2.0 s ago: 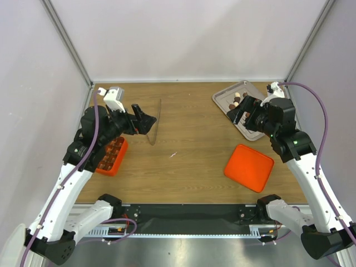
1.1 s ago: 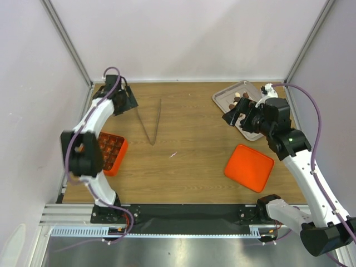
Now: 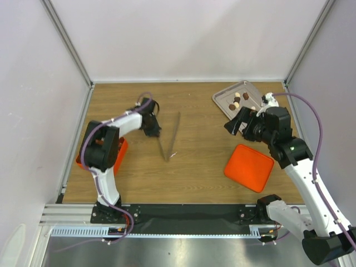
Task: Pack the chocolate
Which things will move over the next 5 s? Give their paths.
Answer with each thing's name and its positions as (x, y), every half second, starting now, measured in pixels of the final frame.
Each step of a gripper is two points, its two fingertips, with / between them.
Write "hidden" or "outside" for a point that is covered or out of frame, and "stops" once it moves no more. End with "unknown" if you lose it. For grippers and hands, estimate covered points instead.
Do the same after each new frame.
metal tongs: (168, 137) (194, 155) (196, 156) (196, 156) (196, 156) (195, 154) (203, 140) (228, 118) (255, 119) (257, 126) (254, 125)
robot's left gripper: (159, 136)/(159, 136) (183, 153)/(186, 151) (168, 131)/(183, 122) (142, 132)/(157, 124) (142, 139)/(158, 132) (142, 140)/(158, 133) (141, 136)/(157, 130) (146, 138)/(162, 134) (146, 138)/(161, 135) (146, 137)/(161, 134) (145, 133)/(160, 130)
robot's right gripper: (226, 125)/(242, 130) (222, 145)/(238, 150) (203, 156)/(221, 158) (191, 162)/(209, 164) (187, 160)/(205, 161) (189, 160)/(202, 159) (191, 144)/(202, 142) (230, 118)/(239, 119) (250, 128)/(257, 130) (251, 133)/(256, 135) (251, 132)/(256, 134)

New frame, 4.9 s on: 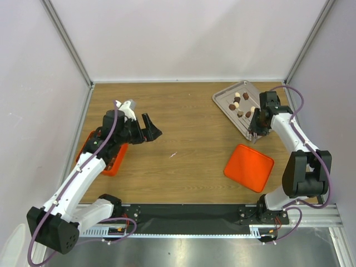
metal tongs: (257, 126) (241, 121) (168, 122) (144, 139) (136, 146) (137, 146) (169, 139) (227, 126) (250, 120) (245, 121) (244, 123)
white square chocolate: hidden hidden (149, 113) (125, 133) (117, 141) (120, 143) stops
robot's left gripper: (145, 136)/(161, 133) (134, 118)/(152, 114) (104, 106)/(124, 99) (93, 107)/(114, 98) (94, 108)/(115, 99) (95, 107)/(116, 98) (97, 105)/(117, 97) (120, 118)/(139, 113) (128, 122)/(145, 117) stops
robot's right gripper: (251, 132)/(256, 134) (246, 125)/(250, 126) (167, 126)/(171, 126) (134, 149)/(138, 147) (137, 151)/(140, 149) (137, 151)/(142, 148) (144, 139)/(149, 136) (230, 113)/(237, 114) (246, 122)/(253, 125) (240, 123)/(247, 126) (239, 124)/(246, 126)

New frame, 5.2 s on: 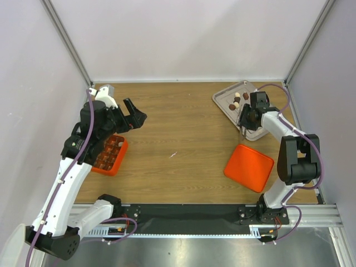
metal tongs: (243, 123) (242, 126) (242, 128) (242, 129) (242, 127) (222, 122) (165, 121) (141, 141) (131, 151) (130, 149) (132, 143)
brown square chocolate: hidden hidden hidden hidden hidden hidden (153, 102) (126, 126) (114, 140) (113, 141) (113, 142)
robot's left gripper: (127, 120)/(145, 115) (127, 118)/(145, 113) (127, 117)/(145, 112) (126, 116)/(144, 111) (126, 115)/(144, 111) (116, 96)/(135, 89) (93, 87)/(114, 79) (90, 95)/(112, 86) stops
robot's right gripper: (239, 125)/(246, 127) (237, 127)/(244, 129) (238, 130)/(245, 132) (239, 131)/(244, 132) (240, 130)/(244, 131) (233, 117)/(238, 118) (151, 126)/(155, 125) (128, 154)/(131, 152) (133, 157)/(136, 155) (131, 156)/(135, 153) (130, 151)/(134, 148)

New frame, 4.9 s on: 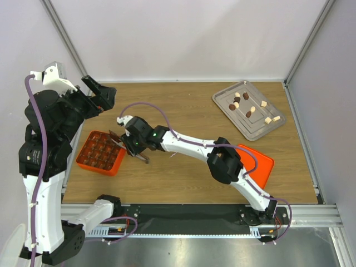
metal tongs: (128, 147) (142, 131) (249, 110) (258, 112) (251, 116) (249, 118) (249, 121) (249, 122) (248, 120) (169, 112) (124, 134)
brown oval chocolate: (248, 115) (248, 115) hidden (248, 115) hidden hidden hidden hidden hidden (155, 97) (105, 124)
robot's left gripper: (92, 96)/(114, 88) (94, 91)/(115, 83) (114, 106)/(133, 100) (121, 111)/(139, 106) (121, 111)/(139, 106) (121, 111)/(139, 106) (121, 111)/(139, 105) (120, 109)/(138, 104) (116, 105)/(135, 99) (98, 87)/(119, 79) (95, 91)/(116, 83)
robot's right gripper: (129, 153)/(134, 149) (142, 134)/(146, 131) (242, 115)/(248, 116) (251, 116)/(259, 119) (246, 120)/(254, 122) (245, 122)/(252, 124) (245, 125)/(252, 127) (245, 125)/(250, 127) (246, 122)/(250, 124) (168, 115)/(172, 115) (125, 139)/(129, 137)

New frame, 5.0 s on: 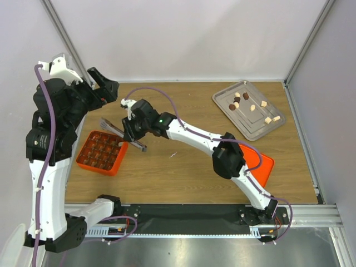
metal tongs: (123, 135) (121, 144) (123, 145) (127, 140) (191, 116) (234, 109) (253, 109) (255, 112) (256, 115) (255, 115) (243, 111)
brown oval chocolate: (104, 125) (101, 135) (106, 138) stops
robot's left gripper: (95, 91)/(116, 83) (97, 91)/(118, 84) (97, 92)/(118, 84) (97, 90)/(118, 82) (99, 92)/(120, 84) (109, 99)/(129, 93) (109, 99)/(129, 93) (110, 99)/(129, 93) stops
robot's right gripper: (125, 139)/(129, 137) (124, 148)/(127, 146) (125, 150)/(129, 147) (125, 146)/(129, 143) (168, 121)/(174, 119) (234, 113)/(241, 114) (247, 113)/(254, 115) (251, 115)/(257, 117) (253, 117)/(259, 119) (252, 117)/(257, 119) (243, 110)/(248, 111)

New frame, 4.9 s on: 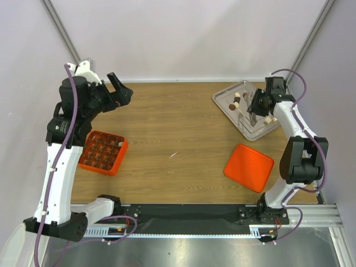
metal tongs: (250, 110) (189, 123) (129, 136) (114, 143) (113, 144) (113, 142) (114, 138) (143, 121) (250, 103) (267, 116) (266, 120)
robot's left gripper: (111, 97)/(131, 91) (100, 88)/(121, 81) (107, 89)/(127, 83) (111, 94)/(130, 90) (113, 96)/(132, 91) (113, 95)/(132, 91) (114, 94)/(133, 90) (112, 91)/(131, 87) (124, 111)/(141, 107) (127, 115)/(144, 110) (127, 114)/(144, 110)
robot's right gripper: (248, 111)/(253, 113) (168, 115)/(173, 114) (119, 140)/(123, 138) (116, 148)/(119, 145) (115, 150)/(120, 148) (114, 147)/(120, 144) (116, 143)/(121, 140) (136, 124)/(142, 121) (249, 103)/(256, 106) (261, 121)/(269, 125) (262, 127)/(269, 131)

